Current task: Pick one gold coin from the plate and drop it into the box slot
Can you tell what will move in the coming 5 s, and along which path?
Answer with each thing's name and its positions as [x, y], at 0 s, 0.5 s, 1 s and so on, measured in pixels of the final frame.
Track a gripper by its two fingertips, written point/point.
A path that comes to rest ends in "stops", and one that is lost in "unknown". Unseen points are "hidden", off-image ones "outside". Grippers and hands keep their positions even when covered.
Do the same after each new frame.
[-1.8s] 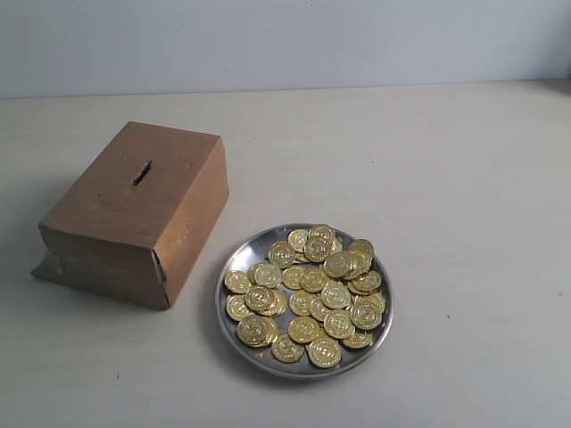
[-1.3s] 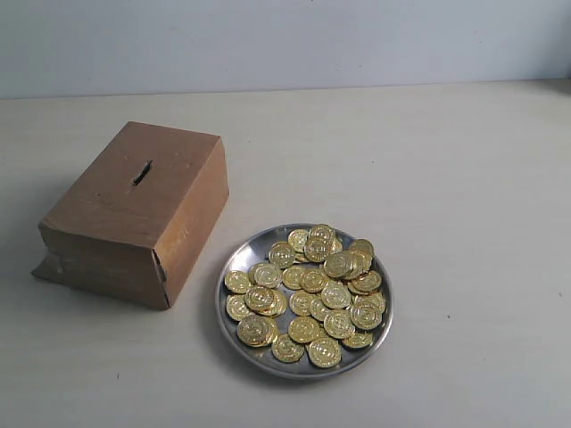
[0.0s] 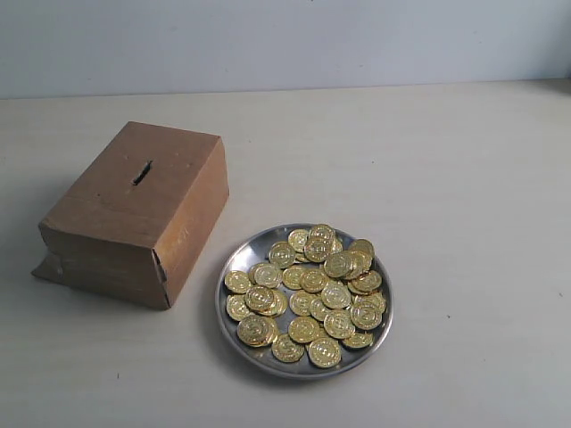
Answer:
robot's right gripper: outside outside outside outside [509, 214]/[509, 213] [365, 239]/[365, 238] [316, 275]/[318, 272] [300, 319]/[321, 286] [326, 314]/[355, 286] [346, 316]/[375, 288] [347, 328]/[375, 300]

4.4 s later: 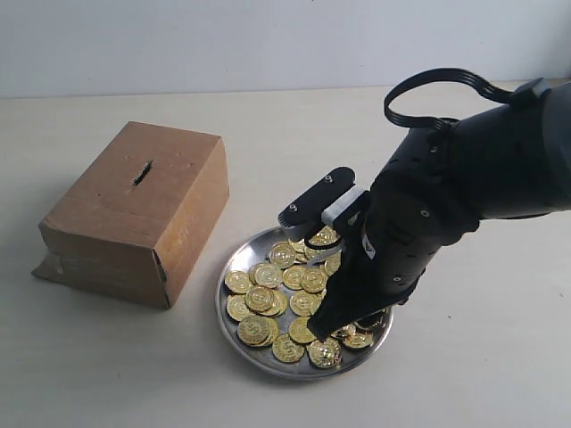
robot's right gripper: [346, 316]/[375, 288] [345, 322]/[373, 294] [343, 327]/[371, 299] [347, 331]/[376, 303] [346, 331]/[372, 307] [346, 330]/[371, 306] [354, 307]/[356, 305] [353, 292]/[356, 289] [343, 318]/[375, 288] [346, 324]/[378, 294] [344, 317]/[376, 288]

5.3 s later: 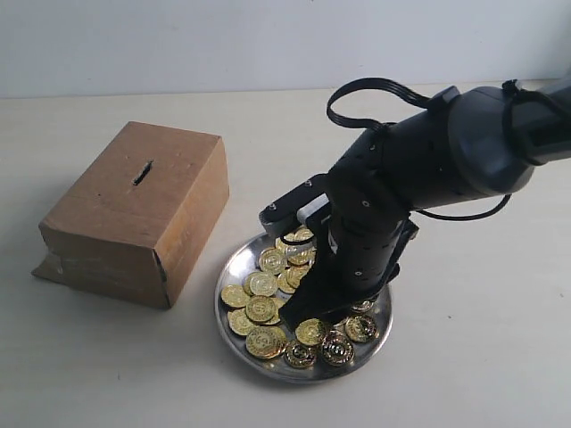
gold coin: [302, 276] hidden hidden hidden hidden hidden hidden hidden hidden hidden [313, 276]
robot's right gripper: [325, 318]/[359, 291] [309, 317]/[343, 291] [313, 298]/[350, 276] [313, 300]/[355, 286] [318, 300]/[360, 288] [318, 299]/[360, 288] [317, 299]/[361, 288] [318, 304]/[361, 294] [321, 303]/[355, 296] [318, 293]/[352, 286] [291, 270]/[322, 251]

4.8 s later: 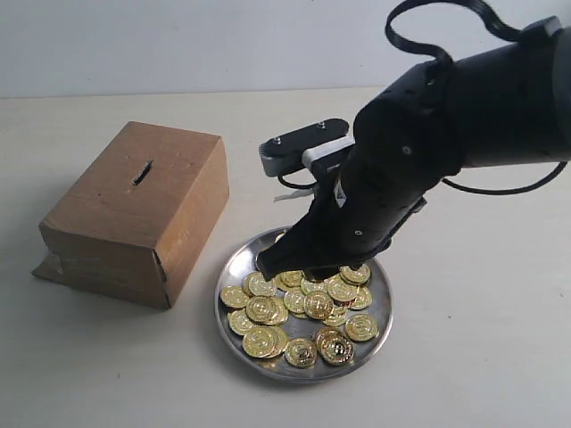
robot's left gripper: outside outside outside outside [102, 166]/[145, 166] [123, 190]/[149, 171] [213, 223]/[235, 204] [248, 253]/[271, 234] [257, 259]/[283, 240] [267, 251]/[279, 241] [274, 245]/[275, 245]
robot's right gripper: [304, 273]/[337, 258] [286, 260]/[317, 240] [278, 253]/[310, 233] [273, 246]/[304, 226] [271, 264]/[297, 238] [272, 266]/[298, 240] [262, 288]/[285, 258] [258, 276]/[279, 245] [254, 267]/[276, 236] [252, 262]/[274, 231] [250, 259]/[273, 228]

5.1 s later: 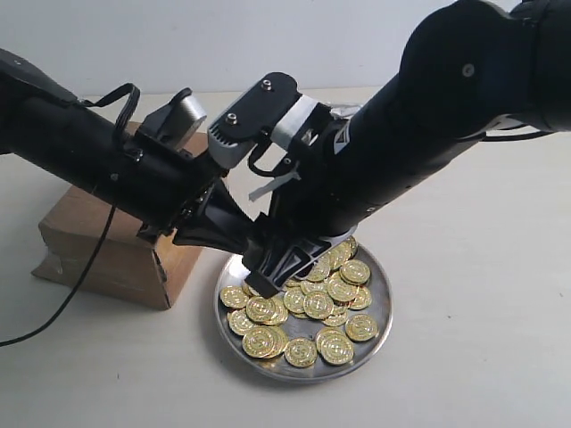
gold coin: hidden [216, 206] [168, 176] [139, 160] hidden hidden hidden hidden hidden hidden hidden
robot's left gripper: [266, 249]/[267, 249] [202, 185]/[203, 185] [142, 162]/[144, 162] [143, 163]/[145, 164] [138, 173]/[153, 176] [87, 77]/[93, 78] outside outside stops
robot's right gripper: [248, 269]/[281, 225] [272, 245]/[311, 199] [272, 244]/[312, 199] [272, 244]/[312, 199] [272, 244]/[312, 199] [282, 198]/[284, 196] outside outside [550, 77]/[551, 77] outside outside

